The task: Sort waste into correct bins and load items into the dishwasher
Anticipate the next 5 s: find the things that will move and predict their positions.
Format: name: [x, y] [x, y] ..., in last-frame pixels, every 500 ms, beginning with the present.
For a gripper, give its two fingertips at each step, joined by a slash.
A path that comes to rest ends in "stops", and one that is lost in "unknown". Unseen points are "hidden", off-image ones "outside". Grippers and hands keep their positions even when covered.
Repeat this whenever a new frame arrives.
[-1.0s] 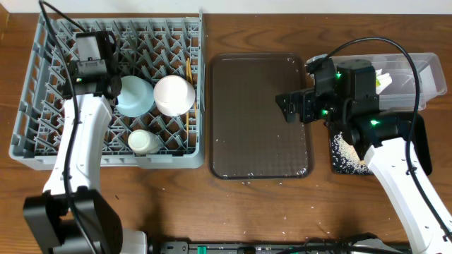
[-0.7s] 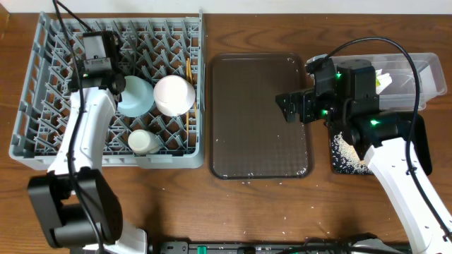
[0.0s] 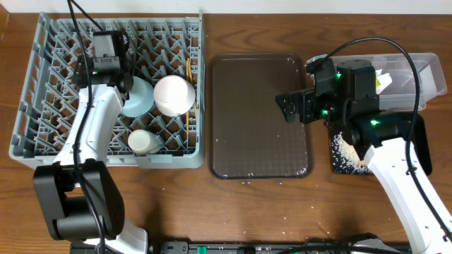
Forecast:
robot's left gripper: [81, 70]/[108, 80] [86, 64]/[120, 74] [117, 69]/[152, 74] [108, 103]/[152, 106] [96, 122]/[145, 124] [85, 125]/[136, 125] [92, 142]/[134, 133] [110, 145]/[147, 137] [114, 148]/[150, 140] stops
robot's right gripper: [278, 98]/[309, 90] [278, 98]/[309, 90] [278, 98]/[309, 90] [278, 98]/[309, 90] [278, 98]/[309, 90] [278, 98]/[309, 90] [278, 98]/[309, 90] [278, 98]/[309, 90] [278, 98]/[309, 90] [280, 100]/[312, 92] [324, 130]/[366, 120]

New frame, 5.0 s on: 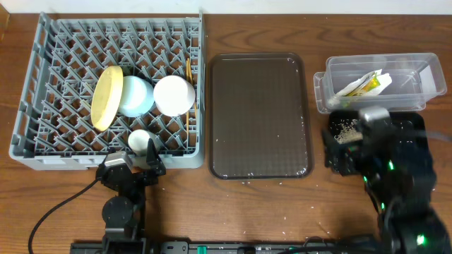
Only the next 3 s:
robot's right gripper: [324, 130]/[366, 120] [338, 137]/[382, 134] [333, 140]/[375, 137] [328, 146]/[368, 142] stops

